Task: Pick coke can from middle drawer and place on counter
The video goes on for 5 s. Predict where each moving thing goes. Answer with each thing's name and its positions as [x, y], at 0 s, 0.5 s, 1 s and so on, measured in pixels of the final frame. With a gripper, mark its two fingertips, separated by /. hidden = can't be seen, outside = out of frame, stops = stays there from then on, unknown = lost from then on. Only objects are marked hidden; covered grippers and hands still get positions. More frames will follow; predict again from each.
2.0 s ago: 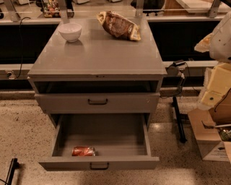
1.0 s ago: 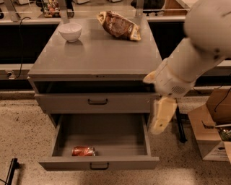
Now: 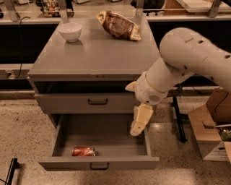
robot gripper with yellow fingers: [134, 134]/[126, 89] [119, 137]/[113, 95] [115, 137]/[112, 95] [107, 144]/[106, 119] [104, 149]/[103, 123] [103, 155]/[101, 121] [97, 156]/[96, 124] [93, 151]/[93, 128] [91, 148]/[91, 132] [89, 148]/[89, 136] [88, 148]/[87, 139]

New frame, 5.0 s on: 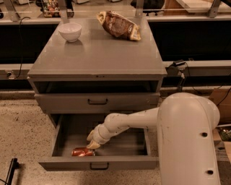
red coke can: [83, 153] [84, 152] [90, 149] [89, 149] [87, 149] [86, 148] [86, 148] [86, 148] [85, 148] [84, 147] [83, 146]
robot gripper with yellow fingers: [88, 148]/[87, 139] [88, 152]/[87, 133] [90, 158]/[90, 127] [89, 158]/[88, 129] [88, 154]/[87, 133] [88, 151]/[87, 135] [88, 152]/[87, 133] [85, 152]/[85, 135] [83, 153]/[83, 136] [83, 153]/[83, 138] [84, 152]/[84, 139]

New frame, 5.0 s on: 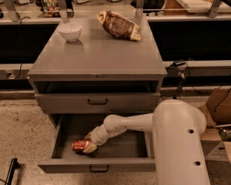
red coke can: [83, 146] [84, 144] [83, 140] [84, 135] [87, 126] [91, 116] [96, 95] [100, 72] [102, 57] [101, 57] [102, 59]
robot gripper with yellow fingers: [84, 152]/[84, 139] [84, 150]/[85, 138] [84, 147]/[84, 134] [86, 142]/[84, 127] [90, 133]/[87, 117] [95, 124]/[90, 107] [100, 103]/[95, 87] [103, 78]/[99, 64] [103, 63]/[102, 51] [102, 62]/[102, 51] [102, 64]/[103, 53]

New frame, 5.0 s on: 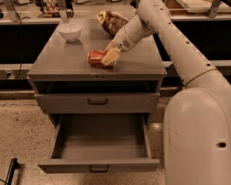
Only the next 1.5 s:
robot gripper with yellow fingers: [102, 64]/[103, 53] [103, 68]/[104, 52] [105, 71]/[108, 45] [115, 76]/[116, 45]

